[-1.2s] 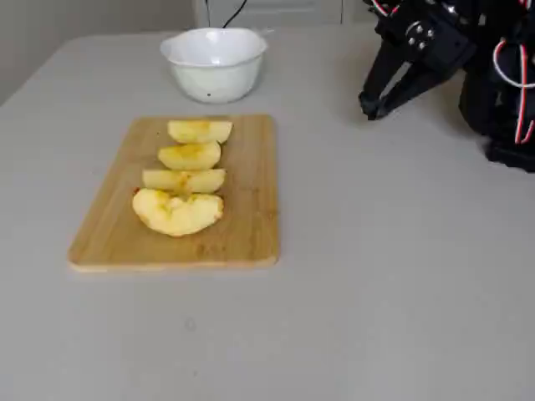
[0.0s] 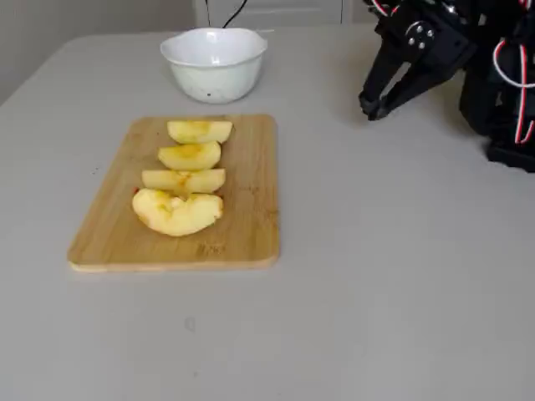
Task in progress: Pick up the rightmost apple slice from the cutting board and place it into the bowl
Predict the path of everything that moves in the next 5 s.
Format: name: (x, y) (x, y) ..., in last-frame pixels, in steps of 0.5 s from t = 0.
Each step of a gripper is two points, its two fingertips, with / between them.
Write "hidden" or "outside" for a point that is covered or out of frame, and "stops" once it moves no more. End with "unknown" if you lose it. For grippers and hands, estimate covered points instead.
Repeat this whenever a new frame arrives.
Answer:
apple slice: (200, 131) (200, 131) (200, 131) (200, 131) (200, 131) (200, 131) (202, 129) (195, 102) hidden hidden hidden
black robot gripper: (372, 119)/(364, 112) (371, 105)/(359, 100) (369, 91)/(353, 88) (301, 69)/(308, 62) (220, 78)/(252, 64) (192, 133)/(226, 113) (194, 142)/(219, 123) (185, 116)/(205, 98) outside outside (227, 21)/(230, 18)

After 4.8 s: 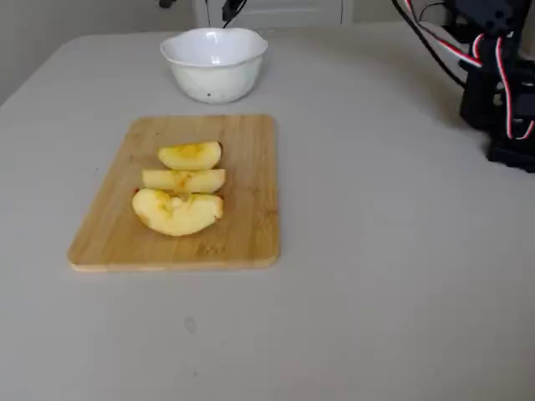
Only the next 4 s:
black robot gripper: (227, 21)/(230, 18) outside outside outside (371, 120)/(364, 114) stops

